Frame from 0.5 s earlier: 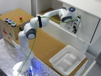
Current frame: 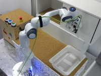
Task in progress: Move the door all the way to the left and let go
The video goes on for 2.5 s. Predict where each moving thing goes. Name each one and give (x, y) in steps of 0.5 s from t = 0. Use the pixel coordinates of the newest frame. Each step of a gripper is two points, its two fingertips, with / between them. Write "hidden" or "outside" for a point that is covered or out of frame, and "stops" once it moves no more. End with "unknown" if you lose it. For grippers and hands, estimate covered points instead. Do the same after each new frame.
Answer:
white sliding cabinet door: (78, 23) (77, 22) (76, 22) (72, 20) (68, 18) (65, 16)
gripper: (77, 27)/(73, 24) (76, 26)/(74, 25) (74, 25)/(72, 24) (70, 23)/(68, 22) (66, 21)/(64, 20) (62, 19)/(60, 18)

